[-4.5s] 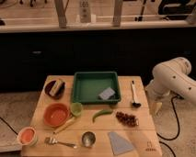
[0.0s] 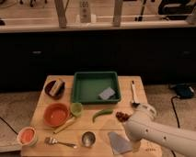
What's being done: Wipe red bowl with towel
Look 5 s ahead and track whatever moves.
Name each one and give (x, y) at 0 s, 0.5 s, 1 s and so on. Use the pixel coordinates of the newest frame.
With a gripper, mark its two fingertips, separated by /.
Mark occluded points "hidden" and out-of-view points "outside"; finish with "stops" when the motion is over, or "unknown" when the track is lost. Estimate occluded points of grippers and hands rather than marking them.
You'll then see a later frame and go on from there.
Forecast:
robot's right gripper: (135, 150)/(124, 126) (132, 151)/(121, 127) (129, 150)/(118, 128) (127, 151)/(117, 128) (126, 150)/(116, 128) (125, 150)/(115, 128) (125, 150)/(115, 128) (124, 149)/(115, 128) (122, 144)/(118, 133) (125, 150)/(116, 130) (126, 153)/(116, 130)

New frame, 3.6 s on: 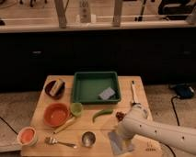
gray towel: (120, 144) (120, 144) (119, 142) (118, 141) (117, 141) (113, 139) (109, 136) (105, 134) (101, 132) (96, 129) (92, 127)
robot's right gripper: (124, 149)/(115, 129) (122, 144)/(117, 133) (126, 151)/(116, 129) (126, 153)/(116, 131) (122, 146)/(119, 138) (121, 142)/(121, 141) (123, 139)/(122, 137) (118, 135)/(118, 134) (113, 133)/(112, 132) (107, 132)/(107, 130) (100, 130)/(100, 129)

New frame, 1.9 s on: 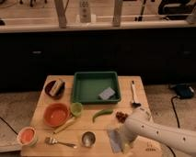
gray towel: (118, 141) (114, 139) (110, 137) (106, 134) (101, 132) (97, 130) (93, 127) (89, 125) (85, 123) (81, 120) (77, 118)
robot's right gripper: (122, 147)/(118, 137) (122, 143)/(121, 141) (122, 139)/(122, 138) (120, 136)/(119, 135) (115, 134)/(114, 133) (109, 132)/(108, 131) (101, 130)/(100, 129) (93, 129)/(92, 127) (89, 126)/(88, 124) (84, 122)/(83, 121) (79, 119)/(78, 117)

